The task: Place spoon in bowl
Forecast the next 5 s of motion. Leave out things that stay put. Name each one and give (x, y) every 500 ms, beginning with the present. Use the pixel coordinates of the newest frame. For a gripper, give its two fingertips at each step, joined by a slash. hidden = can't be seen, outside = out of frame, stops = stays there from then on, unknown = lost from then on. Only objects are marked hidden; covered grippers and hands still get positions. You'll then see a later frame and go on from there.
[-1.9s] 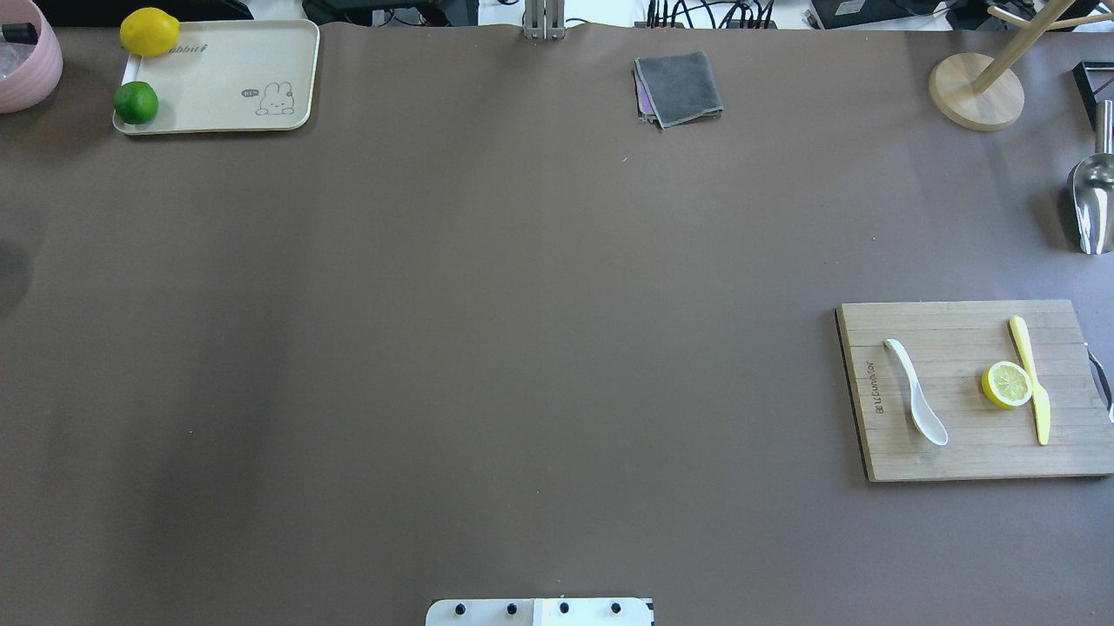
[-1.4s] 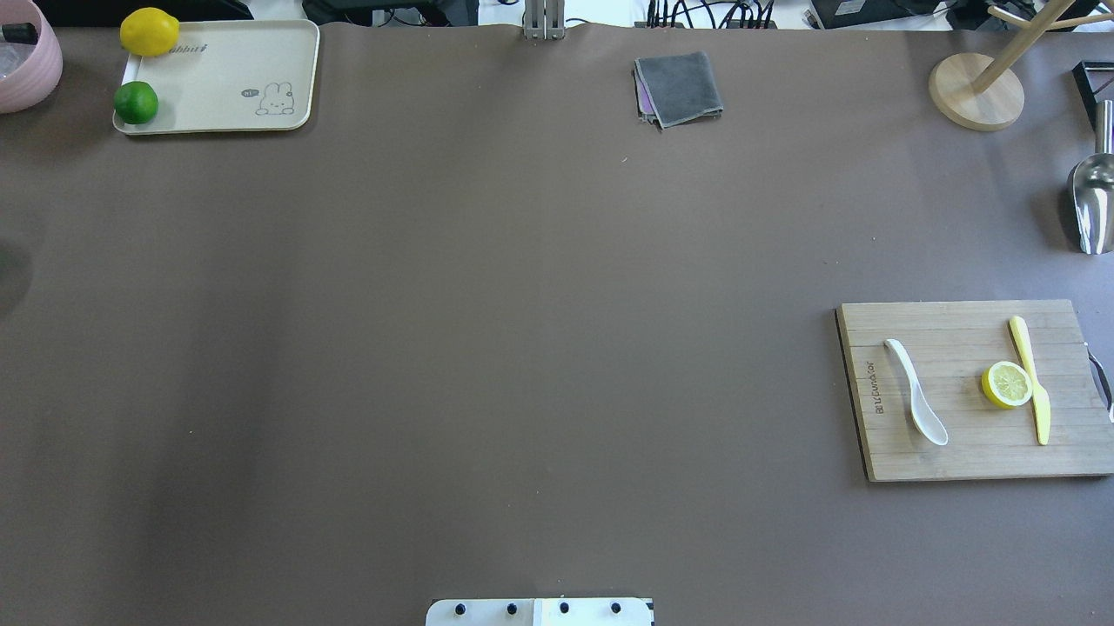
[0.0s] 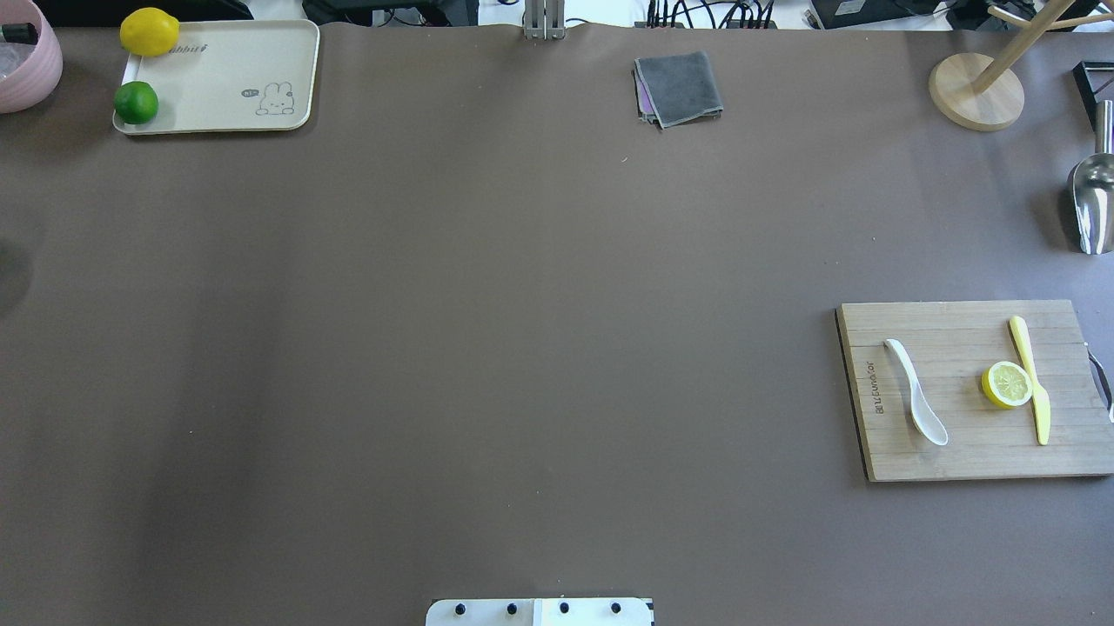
robot's right gripper: outside outside outside outside outside (1106, 154)/outside (1035, 168)/(1097, 162) (1013, 171)/(1075, 169) stops

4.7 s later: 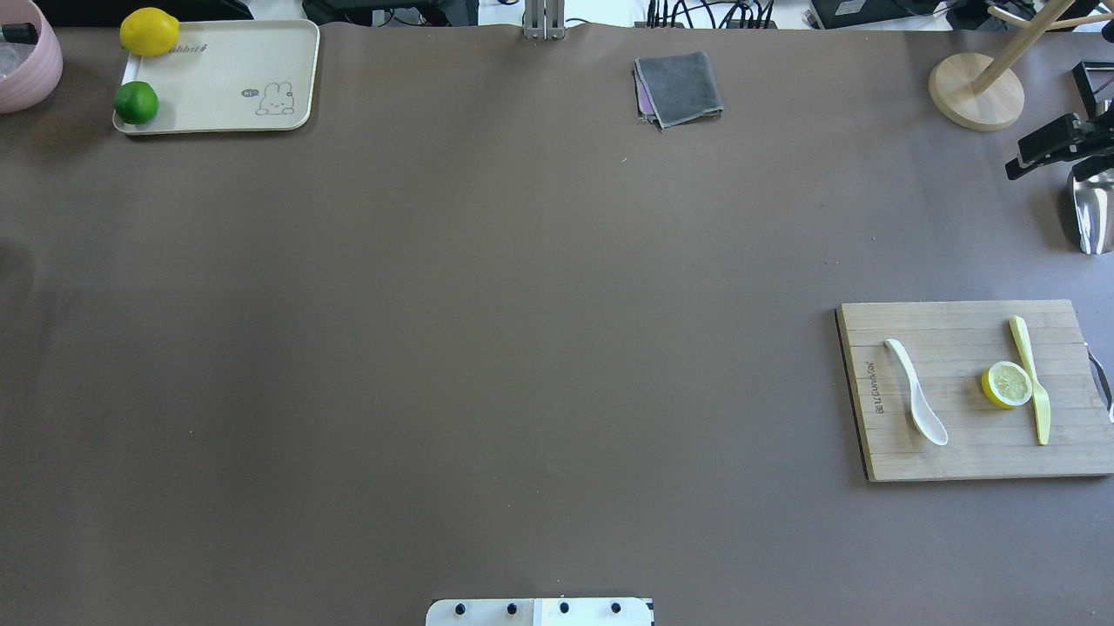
pale green bowl: hidden hidden hidden (113, 145) (342, 142) (484, 199) (526, 265) (535, 295) stops
robot's left gripper: outside outside outside (135, 138)/(139, 136) (332, 161)/(335, 159) (442, 226)/(445, 224) (485, 294)/(489, 293) (494, 322)/(498, 320) (478, 313)/(517, 302) (457, 300)/(519, 284) (456, 298)/(518, 283)
robot's right gripper: (1011, 173)/(1074, 174) (1015, 176)/(1078, 177) (1016, 175)/(1080, 178) (987, 207)/(1049, 207) (925, 270)/(987, 271) (886, 319)/(947, 316) (879, 344)/(939, 338) (878, 354)/(939, 348) (875, 361)/(936, 353) (879, 365)/(929, 358) (888, 368)/(928, 363)

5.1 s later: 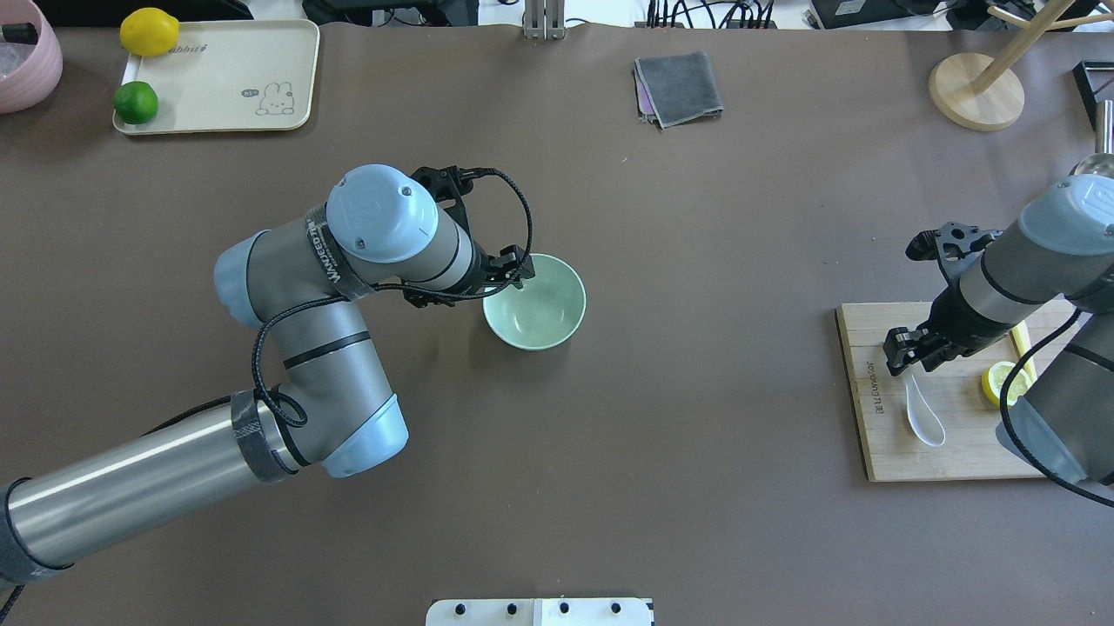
white soup spoon: (917, 395) (916, 396) (890, 366) (809, 293) (730, 263) (609, 230) (584, 250) (559, 269) (544, 281) stops
robot's left gripper: (455, 297)/(517, 282) (444, 282)/(506, 268) (367, 228)/(431, 219) (290, 199)/(353, 196) (195, 178)/(260, 186) (115, 182)/(180, 198) (102, 189)/(167, 205) (100, 191)/(166, 208) (102, 192)/(166, 209) (106, 192)/(170, 208) (101, 187)/(163, 202)
robot's right gripper: (893, 369)/(921, 365) (894, 363)/(905, 361) (871, 325)/(882, 324) (795, 251)/(807, 250) (674, 199)/(686, 199) (601, 183)/(613, 184) (552, 203)/(564, 204) (543, 225)/(555, 225) (537, 247)/(549, 246) (512, 244)/(555, 244) (549, 195)/(621, 197)

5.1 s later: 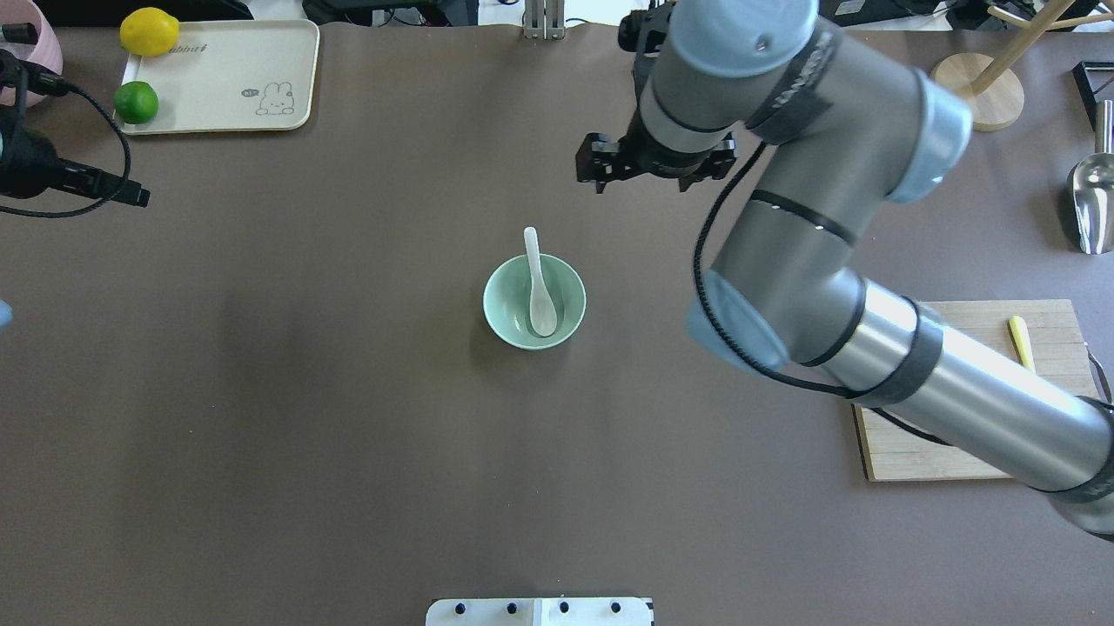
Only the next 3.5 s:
robot's left gripper: (83, 183)/(145, 199) outside/(14, 171) outside outside outside outside outside outside
robot's right gripper: (600, 186)/(676, 184) (853, 174)/(928, 162) (1080, 188)/outside outside outside outside stops

